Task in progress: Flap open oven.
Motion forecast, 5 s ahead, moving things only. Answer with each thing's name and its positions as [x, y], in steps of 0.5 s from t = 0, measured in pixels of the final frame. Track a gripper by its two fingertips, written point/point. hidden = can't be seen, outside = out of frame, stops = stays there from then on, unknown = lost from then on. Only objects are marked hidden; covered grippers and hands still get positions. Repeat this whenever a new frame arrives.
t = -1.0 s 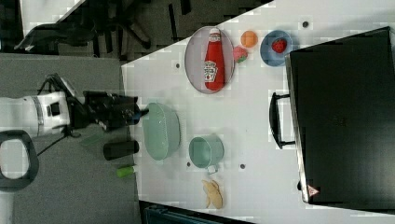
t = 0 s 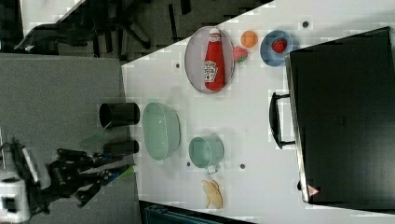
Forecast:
blue oven door with black handle: [291, 120] [291, 120] [291, 120] [291, 120] [291, 120] [291, 120] [291, 120] [291, 120] [286, 119] [279, 119] [277, 118]
black robot gripper: [134, 166]/[123, 157] [155, 165]/[151, 158] [178, 149]/[173, 143] [210, 137]/[204, 133] [251, 132]/[245, 128] [272, 130]/[266, 126] [282, 129]/[276, 126] [292, 128]/[287, 125] [282, 125]/[278, 122] [268, 122]/[266, 119] [265, 122]/[262, 120]

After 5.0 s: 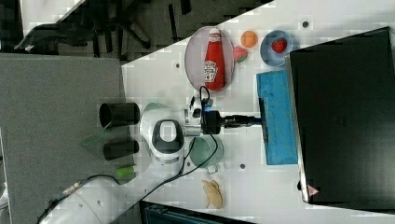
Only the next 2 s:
black robot gripper: [265, 122]/[262, 120] [266, 122]/[264, 120] [267, 122]/[265, 120] [228, 112]/[226, 108] [202, 104]/[199, 100]

